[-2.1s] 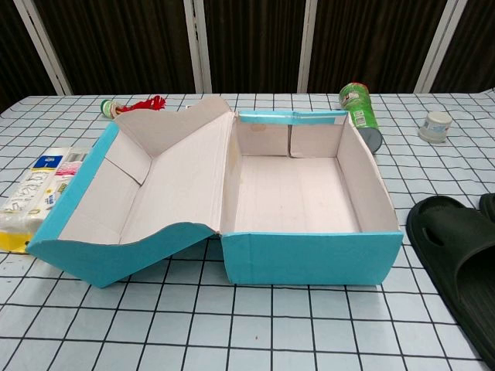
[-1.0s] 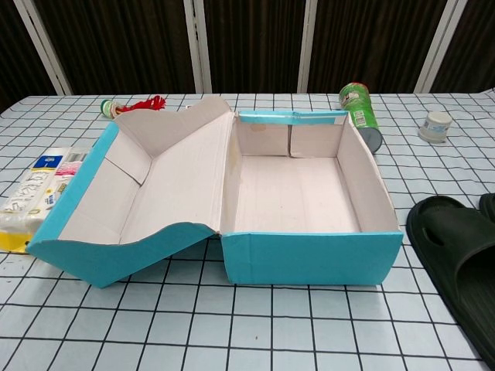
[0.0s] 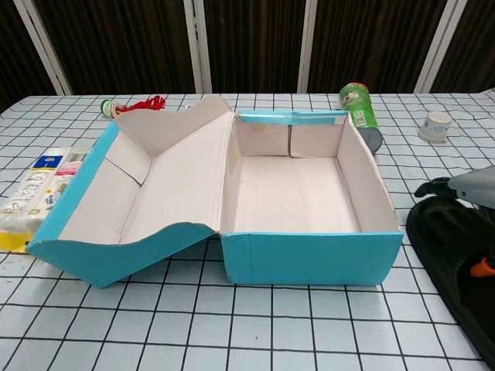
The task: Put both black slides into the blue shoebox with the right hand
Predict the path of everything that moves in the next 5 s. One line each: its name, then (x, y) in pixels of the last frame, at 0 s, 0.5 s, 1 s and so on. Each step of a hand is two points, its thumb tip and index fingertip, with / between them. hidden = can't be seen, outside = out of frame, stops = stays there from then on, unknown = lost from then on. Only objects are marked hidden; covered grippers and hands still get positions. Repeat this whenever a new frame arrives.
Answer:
black slide: (463, 271) (464, 275) (463, 272) (466, 244) (472, 197) (455, 145) (401, 100) (346, 77) (319, 78) (299, 133) (298, 157)
right robot hand: (472, 271)/(415, 194) (472, 269)/(426, 206) (465, 251)/(434, 215) (473, 231)/(441, 195) (488, 193)/(456, 157) (460, 124)/(430, 105) (384, 69)/(366, 49) (338, 56)/(343, 29) (319, 48)/(325, 20) (301, 103)/(300, 66) (299, 129)/(297, 92)

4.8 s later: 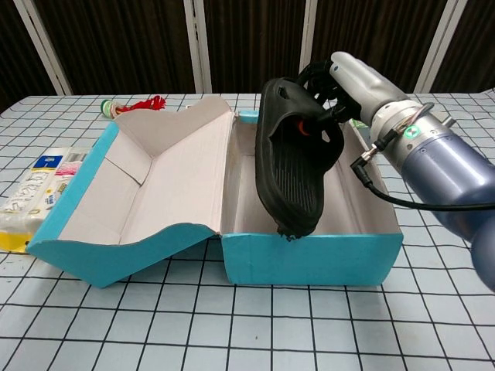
blue shoebox: (224, 195) (224, 195) (224, 195) (222, 202) (220, 209) (220, 213) (223, 212) (229, 207) stops
black slide: (296, 155) (301, 160) (295, 163) (296, 176) (294, 190) (297, 199) (302, 198) (307, 199) (306, 204) stops
right robot hand: (298, 126)/(296, 89) (301, 134)/(299, 97) (296, 140)/(295, 104) (296, 154)/(295, 117) (293, 169)/(291, 132) (295, 176)/(292, 139) (300, 172)/(297, 137) (302, 180)/(298, 137) (307, 197)/(297, 131) (319, 161)/(308, 90) (459, 84)/(464, 8)

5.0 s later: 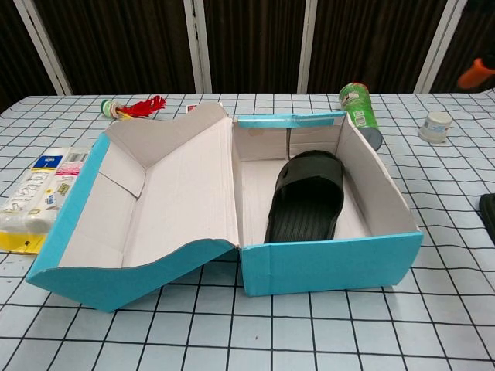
robot's right hand: (484, 47) outside outside outside outside outside outside outside outside outside outside

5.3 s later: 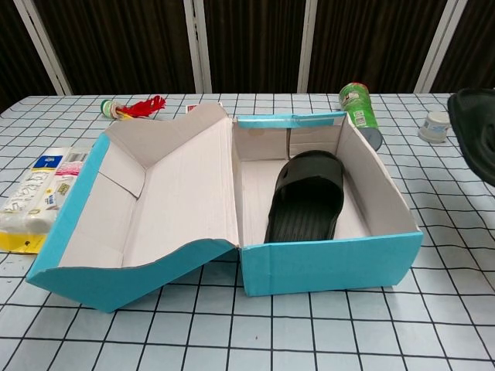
blue shoebox: (230, 206) (230, 206) (230, 206) (230, 206) (234, 202) (234, 202) (237, 202) (239, 207) (238, 214) stops
black slide: (481, 135) (420, 112) (356, 103) (340, 130) (330, 147) (336, 169) (336, 175) (338, 180) (341, 181) (346, 183) (346, 183)
right robot hand: outside (450, 120)/(433, 75) (385, 109)/(375, 71) (366, 141)/(360, 100) (356, 162)/(354, 118) (357, 178)/(354, 133) (358, 189)/(357, 140) (362, 198)/(357, 144) (366, 199)/(351, 135) (378, 195)/(355, 127) (363, 147)/(344, 125)

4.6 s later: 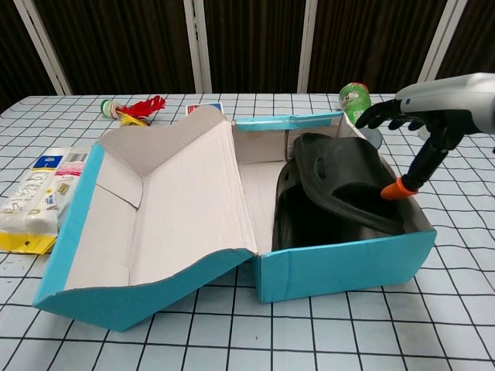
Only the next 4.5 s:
right robot hand: (381, 194)/(356, 126) (358, 136)/(341, 125) (341, 109)/(329, 132) (327, 129)/(315, 149) (328, 148)/(319, 164) (330, 163)/(320, 177) (328, 162)/(316, 177) (323, 143)/(312, 161) outside outside

